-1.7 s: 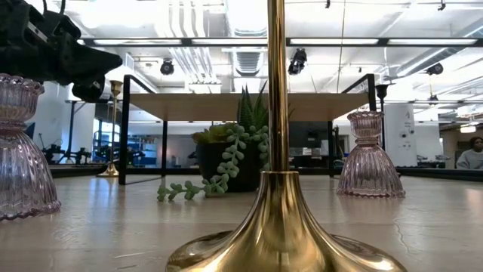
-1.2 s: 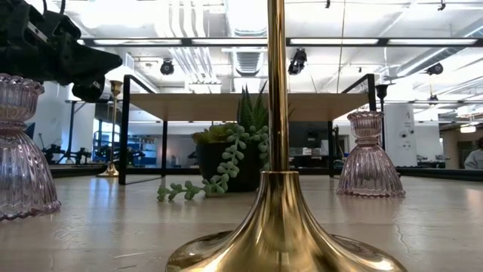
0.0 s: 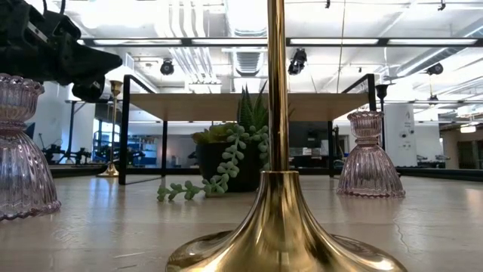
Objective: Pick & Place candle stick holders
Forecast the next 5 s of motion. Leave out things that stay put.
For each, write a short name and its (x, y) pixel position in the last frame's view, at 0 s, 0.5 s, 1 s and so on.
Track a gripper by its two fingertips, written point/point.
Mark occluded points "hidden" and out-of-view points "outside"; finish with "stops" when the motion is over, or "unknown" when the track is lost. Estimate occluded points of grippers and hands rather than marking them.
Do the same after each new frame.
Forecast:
pink ribbed glass candlestick holder: hidden hidden hidden hidden hidden hidden hidden hidden (442, 29) (377, 21) (314, 27)
robot's right gripper: outside outside outside outside outside outside outside outside (457, 56)/(453, 66) outside/(346, 8) (296, 14)/(297, 21)

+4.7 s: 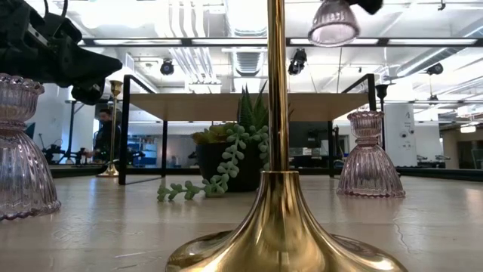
pink ribbed glass candlestick holder: (334, 17) (301, 34) (286, 50) (278, 67) (278, 76) (280, 82) (282, 85) (285, 87) stops
robot's right gripper: outside/(322, 10) (287, 22)/(289, 29) (277, 40)/(279, 44) (267, 59)/(270, 62) (265, 66)/(268, 69) (267, 81)/(269, 84) (272, 89)/(274, 92) (273, 91)/(276, 94) (275, 87)/(281, 94) (284, 43)/(287, 51) (344, 6)/(335, 25)

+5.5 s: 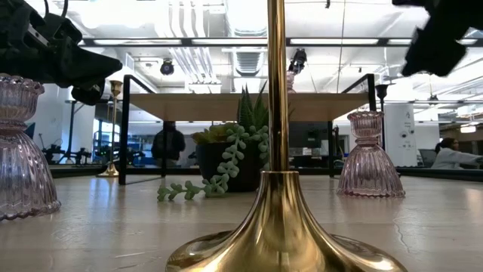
pink ribbed glass candlestick holder: (370, 156) (370, 156) (370, 156) (370, 156) (367, 154) (359, 88) (296, 26) (267, 53) (251, 75) (253, 80) (254, 81)
robot's right gripper: (417, 56)/(408, 75) (429, 135)/(421, 144) (394, 139)/(388, 146) (362, 146)/(362, 151) (351, 148)/(353, 150) (339, 68)/(337, 80) (271, 10)/(275, 18) (241, 61)/(246, 64) (242, 78)/(248, 80) (242, 80)/(250, 83) (241, 72)/(251, 76)

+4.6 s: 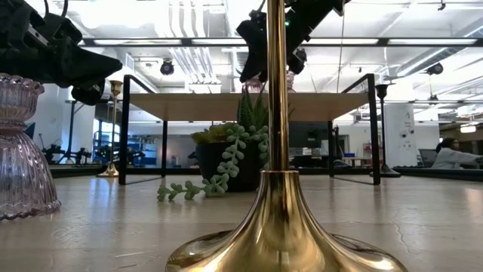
robot's right gripper: (242, 80)/(251, 83) (243, 65)/(252, 70) (249, 11)/(256, 19) (245, 14)/(248, 17) (245, 44)/(245, 44) (240, 60)/(240, 60) (240, 69)/(240, 69) (243, 74)/(243, 74) (238, 58)/(238, 58) (260, 26)/(260, 26) (259, 35)/(259, 35)

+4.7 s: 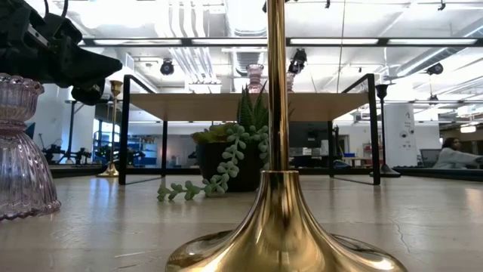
robot's right gripper: (264, 9)/(264, 9) (258, 47)/(258, 47) (255, 55)/(255, 55) (253, 63)/(253, 63) (251, 72)/(251, 72) (251, 75)/(251, 75) (252, 76)/(252, 76) (252, 76)/(252, 77) (252, 75)/(252, 75) (255, 56)/(255, 56) (275, 2)/(275, 2)

